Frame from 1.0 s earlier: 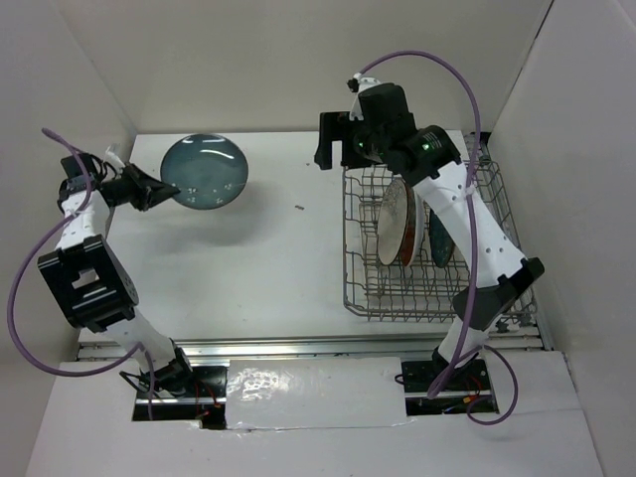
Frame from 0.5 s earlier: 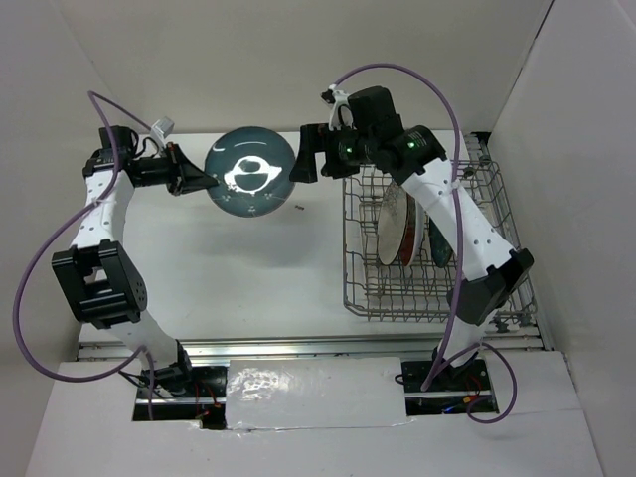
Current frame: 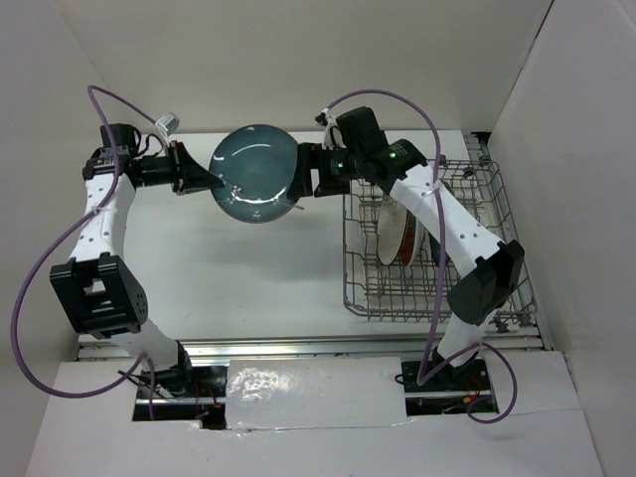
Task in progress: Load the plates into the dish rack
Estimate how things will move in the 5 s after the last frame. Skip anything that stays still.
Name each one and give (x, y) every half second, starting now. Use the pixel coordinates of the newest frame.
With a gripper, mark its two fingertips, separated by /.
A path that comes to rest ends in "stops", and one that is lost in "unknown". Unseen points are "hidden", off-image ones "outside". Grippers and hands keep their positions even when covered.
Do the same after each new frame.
dark teal plate with white specks: (257, 173) (260, 184) (317, 185) (375, 184) (380, 201) (381, 220) (381, 222) (375, 225) stops
robot's left gripper: (223, 182)/(223, 182) (227, 193)/(227, 193) (228, 199)/(229, 187) (213, 200)/(220, 183) (212, 201)/(220, 184) (210, 203)/(220, 186) stops
robot's right gripper: (288, 196)/(313, 194) (291, 185)/(292, 185) (334, 188)/(337, 188) (398, 189)/(402, 189) (398, 202)/(401, 202) (392, 218)/(395, 218) (394, 221)/(397, 220) (385, 225)/(391, 224) (373, 219)/(400, 216) (361, 191)/(402, 190) (427, 112)/(469, 132)

